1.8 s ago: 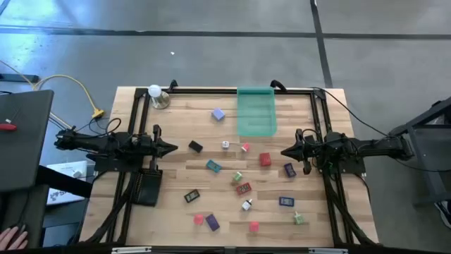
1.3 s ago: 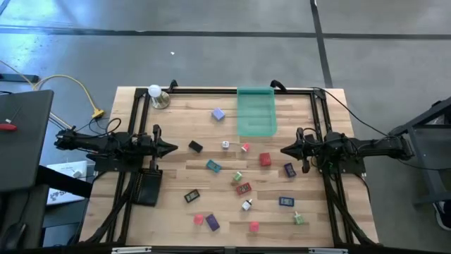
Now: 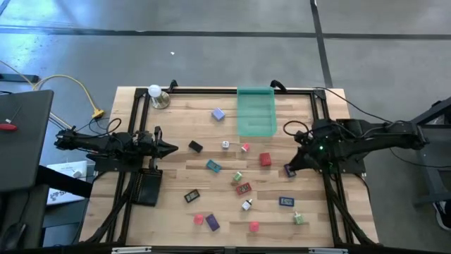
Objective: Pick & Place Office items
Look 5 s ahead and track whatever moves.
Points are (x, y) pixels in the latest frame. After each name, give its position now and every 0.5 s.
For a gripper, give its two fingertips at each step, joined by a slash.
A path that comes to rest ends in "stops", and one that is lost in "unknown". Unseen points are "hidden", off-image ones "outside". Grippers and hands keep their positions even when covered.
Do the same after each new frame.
robot's right gripper: (289, 170)/(288, 166) (275, 150)/(277, 145) (268, 145)/(271, 139) (268, 150)/(273, 137) (275, 160)/(280, 147) (273, 169)/(277, 156) (263, 163)/(275, 152) (260, 160)/(273, 150) (257, 159)/(270, 151) (259, 159)/(273, 151) (260, 161)/(272, 154)

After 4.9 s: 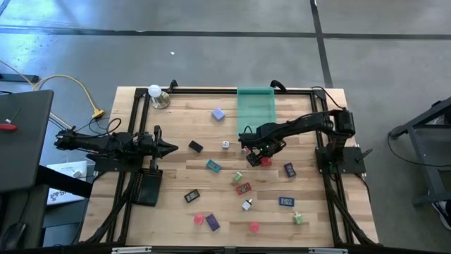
red block: (266, 159) (266, 160) (269, 160) (270, 154) (268, 142) (263, 119) (260, 96) (258, 99) (258, 101) stops
robot's right gripper: (260, 161)/(273, 153) (264, 160)/(270, 155) (264, 160)/(270, 155) (267, 157)/(273, 151) (262, 141)/(269, 134) (257, 113)/(264, 107) (253, 95)/(260, 91) (253, 98)/(260, 95) (253, 104)/(261, 102) (252, 102)/(260, 100) (255, 106)/(262, 104)

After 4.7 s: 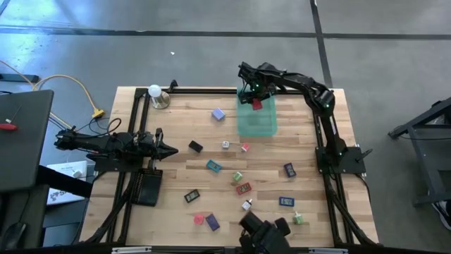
robot's right gripper: (253, 104)/(260, 102) (255, 107)/(263, 105) (254, 107)/(263, 104) (255, 107)/(263, 105) (255, 108)/(263, 105) (252, 107)/(266, 102) (254, 99)/(268, 94) (265, 118)/(278, 108) (272, 138)/(285, 124) (289, 164)/(299, 147) (290, 163)/(304, 152)

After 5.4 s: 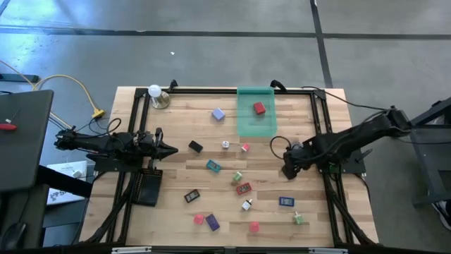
robot's left gripper: (178, 151)/(178, 152) (178, 151)/(178, 151) (178, 151)/(178, 151) (178, 151)/(178, 151) (178, 151)/(178, 151) (178, 151)/(178, 151) (178, 151)/(178, 151) (178, 149)/(178, 149) (176, 144)/(175, 150) (184, 138)/(182, 150) (211, 144)/(211, 157)
robot's right gripper: (287, 174)/(301, 164) (286, 175)/(300, 166) (284, 175)/(299, 166) (283, 177)/(298, 169) (285, 176)/(296, 169) (288, 173)/(292, 170) (275, 170)/(279, 166) (253, 164)/(256, 160) (239, 159)/(241, 153) (229, 159)/(229, 152) (229, 167)/(229, 160)

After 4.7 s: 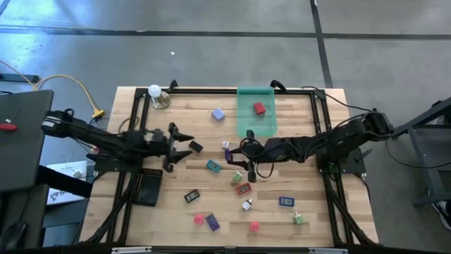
robot's left gripper: (196, 139)/(194, 152) (213, 146)/(213, 159) (213, 144)/(213, 157) (218, 148)/(217, 161) (227, 150)/(227, 164) (228, 151)/(227, 165) (230, 148)/(230, 162) (235, 151)/(235, 165) (234, 152)/(235, 160) (234, 154)/(234, 162) (232, 156)/(232, 164)

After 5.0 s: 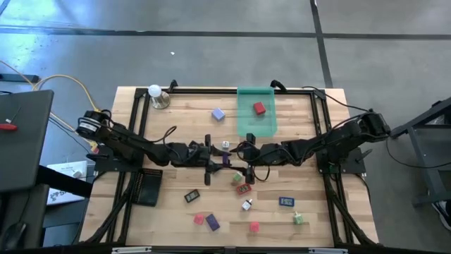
dark purple labelled eraser: (225, 160) (212, 167) (191, 169) (174, 171) hidden hidden hidden hidden hidden hidden hidden
robot's left gripper: (232, 156)/(232, 164) (219, 163)/(219, 170) (195, 164)/(196, 172) (177, 170)/(180, 175) (154, 174)/(159, 178) (147, 182)/(153, 185) stops
robot's right gripper: (229, 167)/(229, 152) (229, 157)/(233, 143) (229, 158)/(233, 143) (230, 158)/(233, 143) (230, 158)/(234, 143) (230, 161)/(233, 146) (230, 161)/(233, 146) (230, 162)/(233, 147) (230, 166)/(232, 151) stops

